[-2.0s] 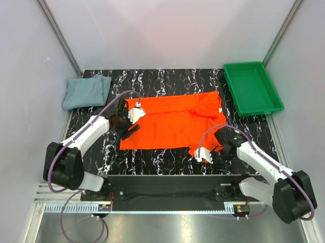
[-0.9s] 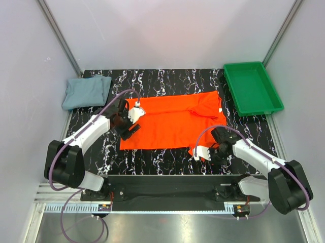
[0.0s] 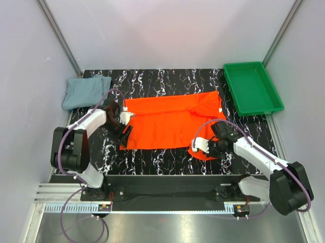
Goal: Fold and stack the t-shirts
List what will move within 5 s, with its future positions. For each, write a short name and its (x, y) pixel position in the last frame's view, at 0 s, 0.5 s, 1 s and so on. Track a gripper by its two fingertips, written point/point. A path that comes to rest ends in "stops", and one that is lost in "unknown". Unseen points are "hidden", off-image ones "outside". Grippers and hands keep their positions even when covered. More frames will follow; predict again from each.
orange t-shirt: (175, 123) (175, 123) (175, 123) (175, 123) (175, 122) (174, 118) (173, 115) (173, 112) (173, 110) (173, 107) (172, 104)
robot's left gripper: (119, 143)/(126, 147) (120, 148)/(128, 150) (118, 148)/(125, 149) (123, 150)/(123, 150) (121, 143)/(121, 143) (120, 129)/(120, 129) (122, 124)/(122, 124) (123, 118)/(123, 118) (125, 117)/(125, 117) (125, 115)/(125, 115) (122, 112)/(122, 112)
robot's right gripper: (212, 156)/(212, 156) (211, 155)/(211, 155) (211, 155)/(211, 155) (211, 155)/(211, 155) (210, 148)/(210, 148) (209, 132)/(209, 132) (214, 110)/(214, 110) (214, 101)/(214, 101) (212, 95)/(212, 95) (211, 93)/(211, 93) (211, 90)/(211, 90)

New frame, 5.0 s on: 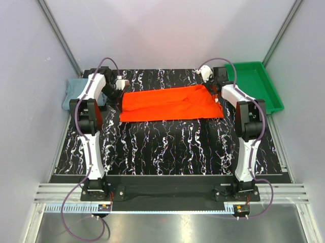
robot's left gripper: (122, 112)/(122, 112) (117, 112)/(126, 113) (122, 101)/(134, 104) (129, 108)/(140, 111) (129, 100)/(140, 104) (125, 98)/(138, 102) (119, 100)/(132, 104) (123, 101)/(127, 101) (126, 101)/(126, 101) (124, 95)/(124, 95) (116, 91)/(129, 94)
robot's right gripper: (211, 89)/(211, 89) (208, 90)/(214, 85) (203, 84)/(211, 80) (196, 98)/(202, 96) (195, 100)/(202, 98) (195, 101)/(202, 99) stops

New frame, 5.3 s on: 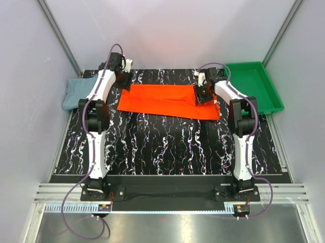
orange t-shirt: (170, 101) (170, 101) (169, 101) (167, 102) (166, 105) (166, 106) (166, 106) (166, 106) (166, 107) (169, 108) (174, 113)
robot's left gripper: (121, 89)/(130, 91) (134, 92)/(135, 93) (133, 101)/(135, 101) (130, 112)/(132, 113) (149, 129)/(152, 131) (131, 106)/(140, 111) (122, 111)/(132, 114) (123, 115)/(133, 117) (126, 121)/(129, 122) (135, 130)/(135, 130) (149, 139)/(149, 139)
robot's right gripper: (196, 104)/(201, 103) (199, 98)/(205, 97) (197, 112)/(203, 113) (194, 99)/(200, 99) (194, 91)/(200, 91) (207, 84)/(214, 85) (207, 90)/(214, 92) (207, 91)/(213, 92) (208, 89)/(209, 90) (208, 85)/(208, 85) (204, 83)/(204, 83)

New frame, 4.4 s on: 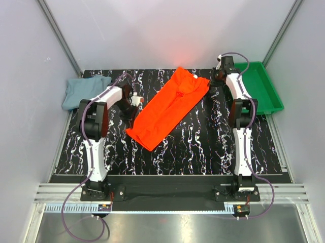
orange t-shirt: (168, 108) (173, 112) (176, 115) stops
robot's left gripper: (133, 128)/(133, 128) (148, 138)/(148, 139) (154, 145)/(154, 145) (156, 149)/(156, 149) (160, 147)/(162, 150) (156, 135)/(166, 145) (142, 133)/(147, 141) (145, 146)/(147, 153) (151, 148)/(153, 154) (154, 150)/(159, 152) (151, 151)/(156, 152)
robot's right gripper: (208, 85)/(208, 85) (205, 84)/(205, 84) (195, 82)/(195, 82) (195, 79)/(195, 79) (193, 76)/(196, 77) (198, 85)/(207, 85) (198, 107)/(205, 100) (194, 151)/(195, 143) (192, 150)/(194, 142) (194, 134)/(200, 134) (194, 149)/(199, 153)

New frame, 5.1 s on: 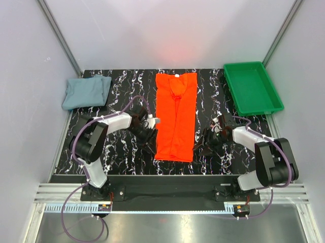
orange t-shirt: (176, 117) (176, 117) (176, 116) (176, 116) (176, 111) (177, 102) (179, 99) (179, 94) stops
robot's left gripper: (151, 152)/(156, 153) (152, 154)/(157, 155) (154, 156)/(157, 156) (157, 157)/(157, 157) (159, 145)/(159, 145) (160, 121)/(160, 121) (162, 109)/(162, 109) (161, 102)/(161, 102) (162, 94)/(162, 94) (158, 94)/(163, 95) (166, 95)/(170, 96)
robot's right gripper: (193, 150)/(198, 154) (189, 156)/(195, 161) (188, 156)/(191, 158) (189, 154)/(189, 154) (190, 139)/(190, 139) (196, 119)/(196, 119) (192, 106)/(192, 106) (193, 99)/(193, 99) (192, 93)/(192, 93) (191, 93)/(196, 95) (193, 83)/(198, 86)

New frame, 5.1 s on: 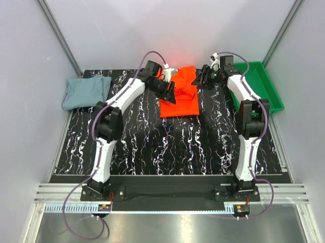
orange t-shirt: (178, 92) (178, 92) (179, 95) (181, 102) stops
robot's left gripper: (171, 101)/(175, 103) (170, 113)/(175, 114) (169, 114)/(173, 115) (161, 123)/(166, 124) (166, 115)/(171, 116) (172, 119)/(176, 121) (172, 121)/(176, 123) stops
robot's right gripper: (192, 85)/(197, 87) (189, 98)/(193, 101) (188, 107)/(192, 110) (190, 117)/(195, 120) (188, 102)/(193, 105) (179, 105)/(183, 107) (177, 101)/(182, 102) (179, 92)/(184, 94) (182, 100)/(187, 103) (180, 111)/(186, 113) (181, 111)/(186, 113)

